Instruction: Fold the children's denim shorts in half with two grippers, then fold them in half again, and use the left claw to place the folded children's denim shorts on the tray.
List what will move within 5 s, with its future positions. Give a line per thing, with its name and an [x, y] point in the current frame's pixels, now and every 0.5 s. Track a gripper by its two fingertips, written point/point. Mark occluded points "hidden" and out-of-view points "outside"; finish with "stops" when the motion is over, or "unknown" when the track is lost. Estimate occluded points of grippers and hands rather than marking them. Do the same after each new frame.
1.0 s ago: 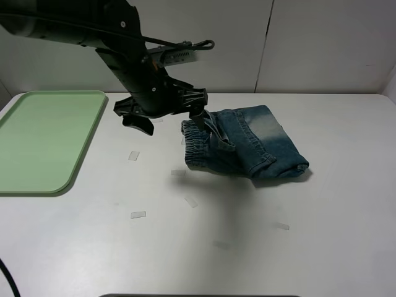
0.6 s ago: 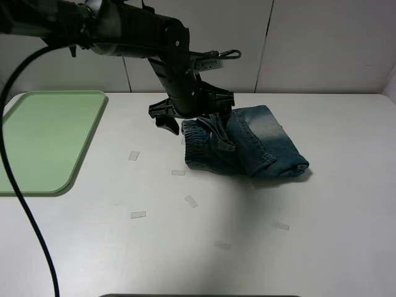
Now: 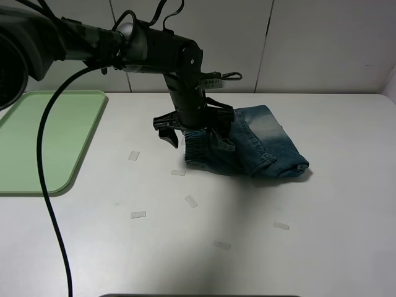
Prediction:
folded denim shorts: [245, 142] [245, 143] [242, 146] [235, 150] [222, 153] [180, 145] [138, 138] [96, 131] [60, 130] [44, 128] [40, 129]
left gripper: [176, 147]/[223, 142] [184, 155]/[221, 149] [187, 156]/[216, 152] [186, 153]/[207, 151] [179, 149]/[194, 148] [136, 136]/[152, 135] [94, 122]/[109, 122] [51, 111]/[67, 112] [11, 115]/[27, 115] [0, 116]/[9, 116] outside

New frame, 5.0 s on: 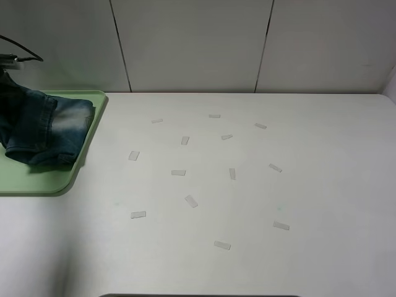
left gripper: outside [1, 134]/[12, 137] [23, 120]/[52, 120] [37, 119]/[78, 118] [9, 134]/[39, 134] [0, 139]/[22, 138] [0, 120]/[42, 119] [0, 89]/[29, 87] [0, 72]/[21, 71] outside outside

